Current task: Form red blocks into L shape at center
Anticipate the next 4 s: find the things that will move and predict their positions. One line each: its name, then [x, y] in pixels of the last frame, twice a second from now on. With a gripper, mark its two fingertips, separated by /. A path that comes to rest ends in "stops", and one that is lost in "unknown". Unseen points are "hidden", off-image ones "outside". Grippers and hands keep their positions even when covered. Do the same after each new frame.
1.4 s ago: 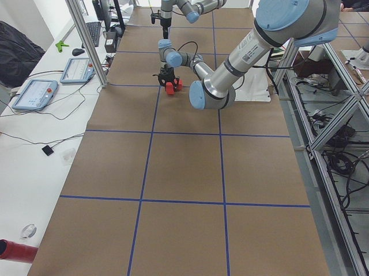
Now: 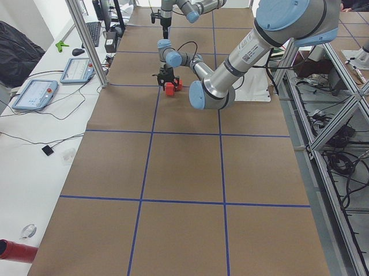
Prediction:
robot's left gripper: [175, 91]/[165, 91] [175, 93]/[162, 93] [164, 95]/[151, 94] [149, 110]/[139, 103] [132, 132]/[130, 121] [125, 170]/[131, 153] [138, 197]/[145, 177] [150, 204]/[156, 183] [150, 200]/[156, 179]
robot's right gripper: [165, 44]/[165, 37] [164, 43]/[164, 36] [163, 40]/[162, 33] [162, 35]/[162, 28] [160, 24]/[160, 17] [161, 11]/[162, 6] [169, 5]/[169, 0] [175, 5]/[176, 1] [177, 6]/[178, 2]

